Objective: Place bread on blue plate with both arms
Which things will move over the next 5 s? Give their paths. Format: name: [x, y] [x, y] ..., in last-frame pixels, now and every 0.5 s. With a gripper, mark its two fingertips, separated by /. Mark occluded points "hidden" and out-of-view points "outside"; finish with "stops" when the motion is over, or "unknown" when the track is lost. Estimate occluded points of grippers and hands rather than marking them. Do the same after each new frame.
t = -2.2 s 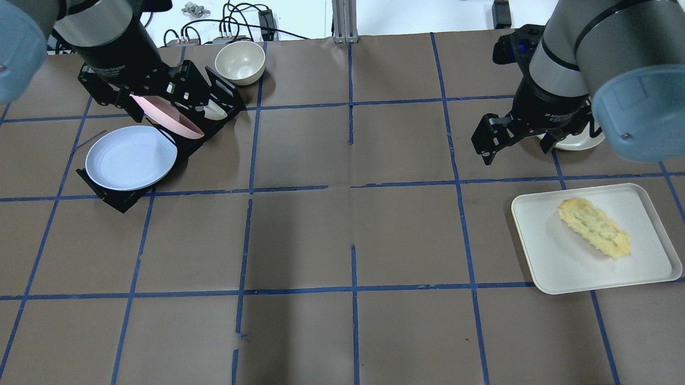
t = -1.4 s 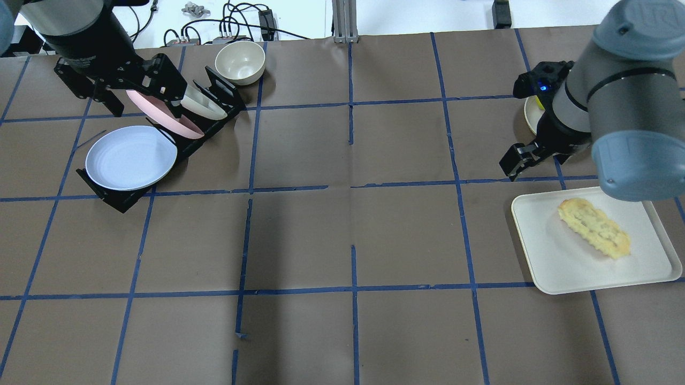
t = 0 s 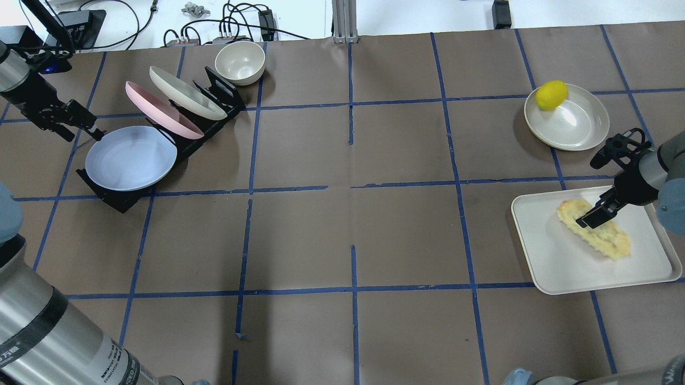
blue plate: [131, 157] [131, 157] [131, 158] [127, 157] [121, 155] [119, 158] [152, 171] [202, 177] [282, 168] [332, 164] [346, 168]
long yellow bread: [594, 228] [600, 230] [600, 234] [582, 221] [560, 203] [536, 183] [520, 177] [513, 179] [511, 181] [510, 180] [489, 178]
robot's left gripper: [72, 137]/[99, 137] [89, 155]/[112, 152] [103, 157]/[112, 156] [100, 151]/[104, 150] [91, 145]/[93, 145] [83, 147]/[85, 146] [114, 164]/[116, 163] [180, 170]/[182, 169] [248, 161]/[251, 160] [298, 160]/[301, 159] [313, 167]/[316, 166]
robot's right gripper: [580, 222]/[603, 200] [589, 222]/[604, 211] [601, 221]/[603, 220] [575, 216]/[577, 215] [556, 190]/[558, 189] [533, 166]/[535, 165] [515, 158]/[517, 157] [509, 161]/[512, 160] stops

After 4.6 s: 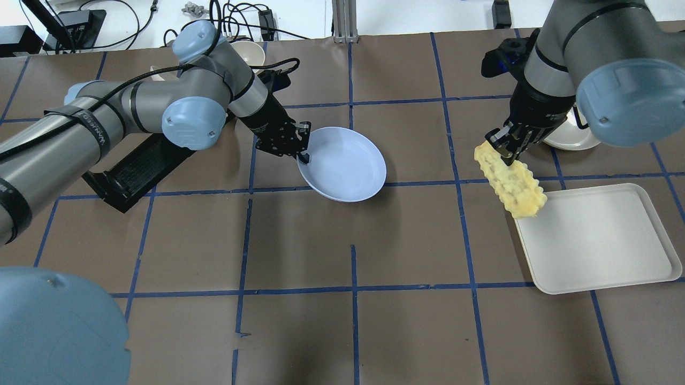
blue plate: [341, 164] [347, 169] [352, 174] [356, 179] stops
long yellow bread: [510, 180] [483, 177] [457, 175] [425, 172] [387, 161] [381, 159] stops
robot's left gripper: [304, 161]/[307, 160] [314, 169]/[317, 168] [301, 168]/[315, 164] [238, 157]/[276, 148] [173, 153]/[219, 148] [138, 138]/[192, 134] [148, 132]/[200, 126] [146, 131]/[198, 126] [143, 130]/[196, 125] [139, 129]/[192, 125] [137, 130]/[191, 126]
robot's right gripper: [506, 162]/[509, 161] [505, 165]/[508, 164] [484, 164]/[487, 163] [411, 149]/[416, 147] [359, 153]/[367, 148] [354, 156]/[374, 143] [398, 144]/[437, 126] [444, 130]/[488, 114] [463, 130]/[510, 111] [455, 131]/[502, 112] [451, 132]/[498, 114]

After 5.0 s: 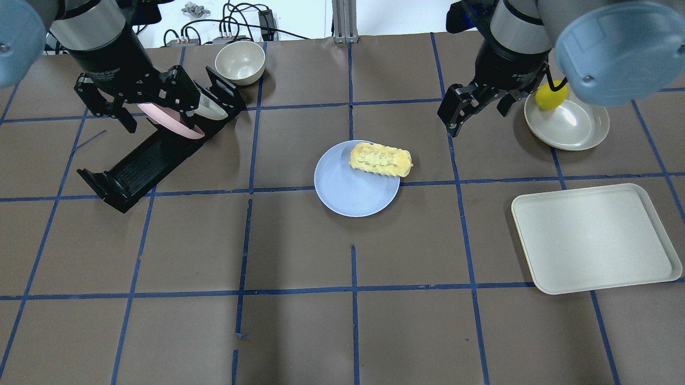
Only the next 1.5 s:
robot's right gripper: [451, 132]/[498, 114] [440, 134]/[486, 117] stops

